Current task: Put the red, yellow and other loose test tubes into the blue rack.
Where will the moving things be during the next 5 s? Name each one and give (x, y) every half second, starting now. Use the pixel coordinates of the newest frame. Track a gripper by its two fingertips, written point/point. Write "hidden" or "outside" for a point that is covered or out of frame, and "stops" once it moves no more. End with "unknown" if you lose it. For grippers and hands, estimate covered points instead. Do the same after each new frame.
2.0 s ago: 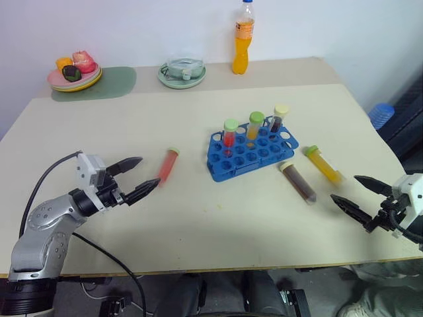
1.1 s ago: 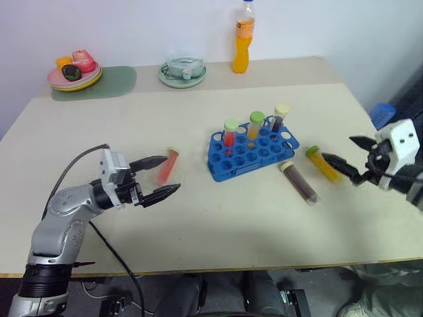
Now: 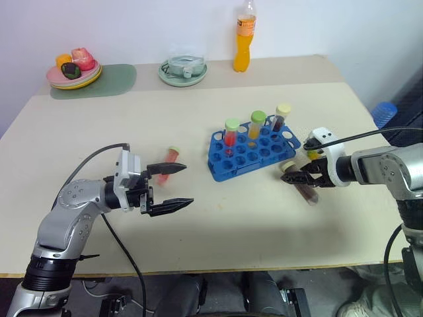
dark brown test tube with cream cap: (299, 182) (299, 181) (283, 172) (282, 123) (286, 125) (284, 127) (280, 128) (281, 135) (285, 135) stops
yellow test tube with green cap: (326, 165) hidden (326, 165) hidden (316, 162) (317, 162) stops
red test tube with pale green cap: (167, 167) (166, 167) (167, 167) (166, 167) (158, 169) (157, 169) (157, 169) (159, 169) (162, 168) stops
left gripper: (187, 166)/(194, 199) (187, 170)/(194, 204) (185, 171)/(193, 204) (185, 164)/(195, 196) (184, 161)/(194, 192) (184, 160)/(195, 191) (184, 159)/(196, 190) (185, 160)/(197, 190) (193, 159)/(204, 190) (198, 162)/(208, 192) (198, 166)/(208, 197)
right gripper: (280, 178)/(300, 168) (286, 176)/(299, 168) (268, 170)/(279, 159) (273, 113)/(291, 108) (280, 112)/(297, 113) (279, 114)/(295, 116) (276, 116)/(291, 118) (265, 118)/(295, 110) (282, 155)/(305, 142) (303, 157)/(324, 147) (301, 158)/(321, 149)

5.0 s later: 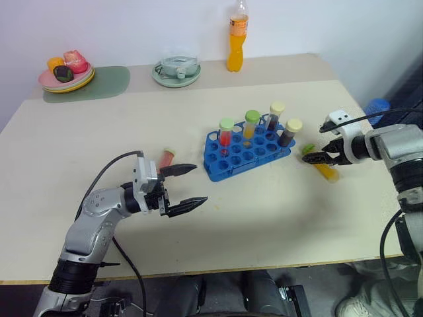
dark brown test tube with cream cap: (288, 135) (288, 135) (287, 135) (285, 135) (281, 134) (280, 134) (284, 135) hidden (281, 135) stops
yellow test tube with green cap: (320, 162) (321, 163) (321, 164) (317, 166) (313, 166) (313, 166) (312, 170) (248, 140) (258, 132) (253, 135) (253, 138)
left gripper: (198, 166)/(208, 197) (196, 168)/(207, 199) (197, 166)/(209, 197) (198, 161)/(210, 192) (198, 163)/(210, 194) (198, 165)/(210, 195) (198, 164)/(210, 195) (194, 160)/(207, 188) (191, 157)/(205, 184) (189, 156)/(203, 184) (184, 152)/(200, 179)
right gripper: (301, 158)/(321, 149) (304, 162)/(321, 151) (307, 164)/(319, 153) (307, 169)/(318, 158) (298, 165)/(310, 154) (295, 163)/(307, 153) (295, 170)/(303, 158) (235, 137)/(251, 125) (247, 123)/(266, 118) (244, 127)/(261, 124) (243, 132)/(262, 128)

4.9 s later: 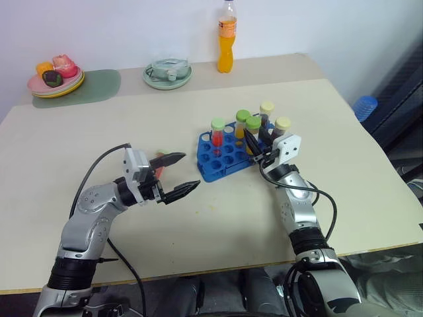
dark brown test tube with cream cap: (278, 133) (280, 135) (284, 135) (290, 136) stops
yellow test tube with green cap: (252, 137) (257, 142) (261, 143) (266, 144) stops
red test tube with pale green cap: (156, 170) (158, 169) (161, 168) (166, 167) (167, 167) (166, 167) (166, 167) (165, 167) (173, 143) (199, 131) (224, 135)
left gripper: (186, 154)/(201, 181) (179, 146)/(197, 169) (157, 139)/(180, 148) (143, 143)/(169, 144) (146, 146)/(169, 154) (152, 151)/(176, 158) (154, 156)/(178, 162) (160, 157)/(175, 160) (168, 135)/(182, 137) (194, 123)/(208, 129) (219, 126)/(232, 134)
right gripper: (243, 128)/(260, 127) (243, 146)/(269, 132) (266, 171)/(286, 147) (270, 176)/(283, 146) (270, 179)/(281, 146) (268, 180)/(279, 148) (262, 176)/(274, 145) (262, 179)/(273, 149) (263, 185)/(275, 156) (267, 191)/(282, 163) (267, 192)/(286, 166)

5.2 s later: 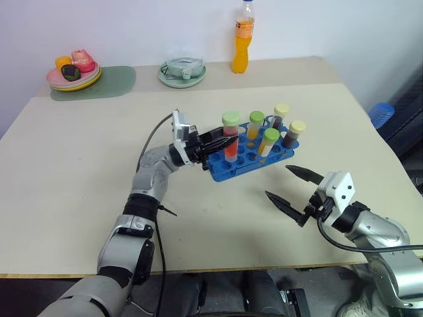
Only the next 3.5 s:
red test tube with pale green cap: (231, 137) (241, 142) (242, 141) (243, 142) (243, 143) (241, 147) (241, 147) (241, 150)
left gripper: (226, 127)/(239, 136) (238, 135)/(250, 143) (239, 132)/(249, 141) (240, 134)/(252, 144) (239, 136)/(251, 146) (237, 142)/(248, 152) (237, 141)/(251, 157) (216, 146)/(230, 170)
right gripper: (265, 191)/(286, 166) (266, 189)/(286, 164) (266, 190)/(286, 166) (266, 189)/(286, 165) (266, 188)/(287, 163) (266, 186)/(287, 162) (266, 186)/(287, 162) (273, 186)/(295, 165)

